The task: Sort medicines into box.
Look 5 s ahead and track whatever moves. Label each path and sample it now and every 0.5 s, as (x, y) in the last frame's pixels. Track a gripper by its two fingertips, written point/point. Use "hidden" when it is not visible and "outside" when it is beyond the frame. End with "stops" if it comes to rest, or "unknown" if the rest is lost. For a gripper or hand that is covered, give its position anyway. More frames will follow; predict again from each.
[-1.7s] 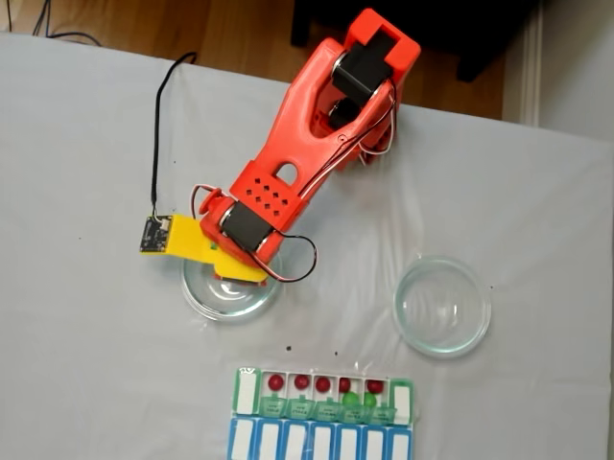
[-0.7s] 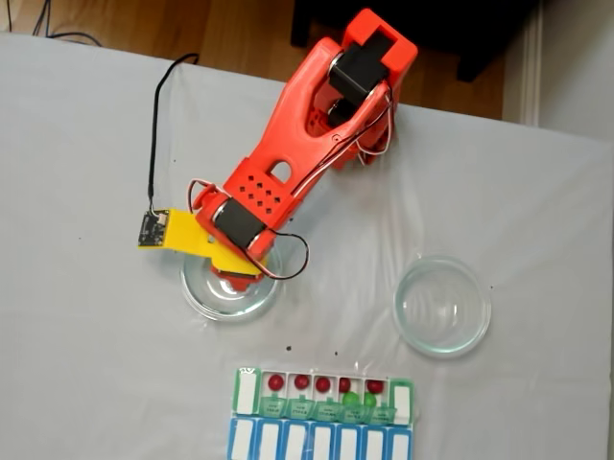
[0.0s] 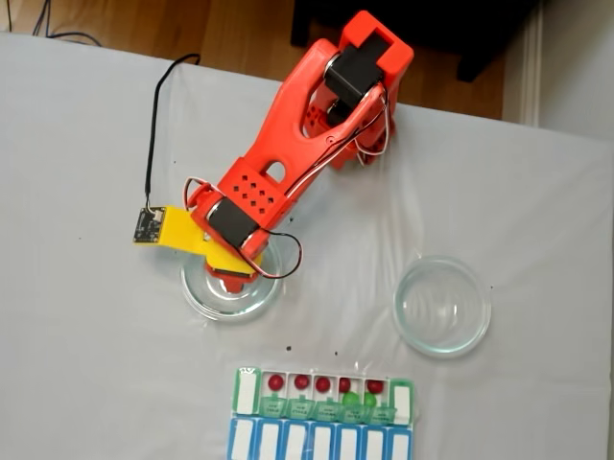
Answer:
red robot gripper: (241, 235)/(236, 268) (243, 234)/(239, 267) (246, 233)/(242, 262) (248, 233)/(245, 251) (247, 233)/(246, 244) (247, 234)/(246, 248) (248, 233)/(243, 264) (254, 236)/(249, 267) (255, 237)/(252, 267) stops

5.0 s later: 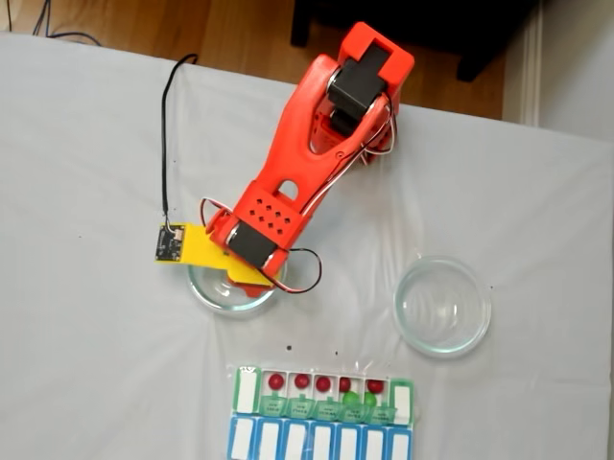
red robot gripper: (256, 238)/(254, 268) (257, 238)/(255, 268) (257, 238)/(256, 262) (257, 238)/(256, 255) (258, 238)/(257, 251) (259, 239)/(258, 250) (259, 239)/(258, 250) (254, 242)/(253, 254) (272, 272)/(272, 283) (296, 307)/(296, 319) (320, 343)/(320, 355)

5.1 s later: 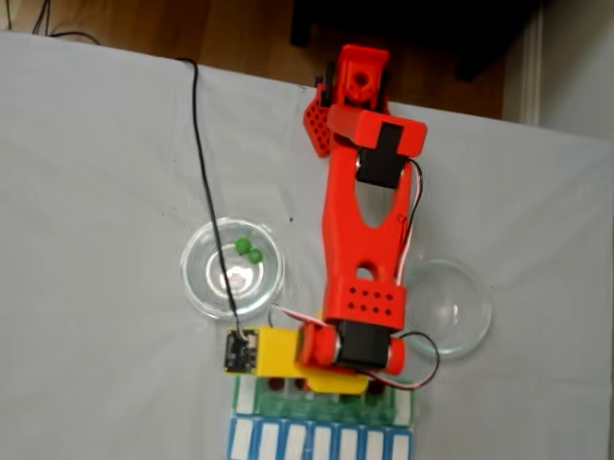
red robot gripper: (325, 348)/(325, 359) (327, 370)/(326, 381) (328, 385)/(327, 398) (329, 385)/(328, 403) (325, 372)/(325, 390) (319, 350)/(319, 367) (290, 312)/(291, 329) (261, 275)/(262, 290) (244, 249)/(245, 264) stops

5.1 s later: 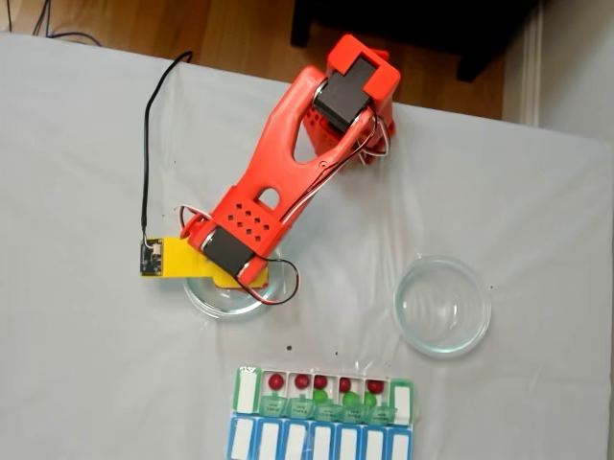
red robot gripper: (245, 244)/(246, 261) (245, 240)/(245, 261) (248, 241)/(249, 264) (252, 242)/(253, 264) (256, 243)/(257, 264) (259, 243)/(259, 255) (260, 243)/(260, 255) (259, 250)/(259, 262) (251, 271)/(250, 283) (293, 304)/(293, 315) (294, 329)/(294, 340)

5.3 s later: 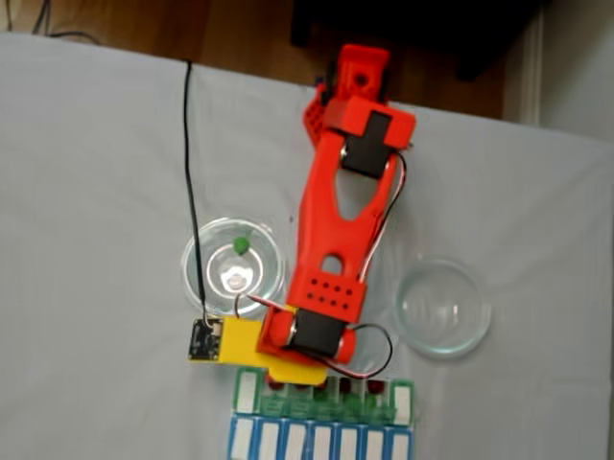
red robot gripper: (296, 344)/(295, 356) (299, 361)/(298, 372) (302, 377)/(301, 389) (303, 378)/(302, 391) (303, 376)/(302, 389) (291, 354)/(291, 367) (262, 284)/(262, 298) (249, 248)/(251, 262) (246, 239)/(249, 254) (246, 238)/(250, 258) (243, 236)/(250, 267)

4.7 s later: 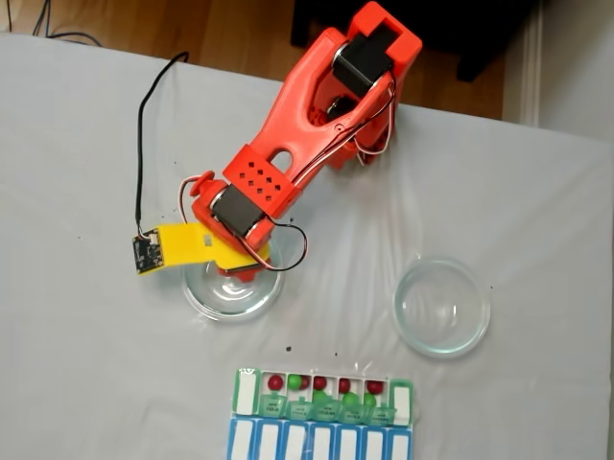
red robot gripper: (245, 237)/(249, 261) (242, 236)/(250, 272) (238, 236)/(247, 275) (240, 236)/(248, 274) (246, 238)/(253, 274) (247, 239)/(254, 274) (251, 239)/(256, 273) (254, 239)/(257, 271) (256, 240)/(258, 268) (258, 241)/(260, 264) (259, 242)/(262, 261)

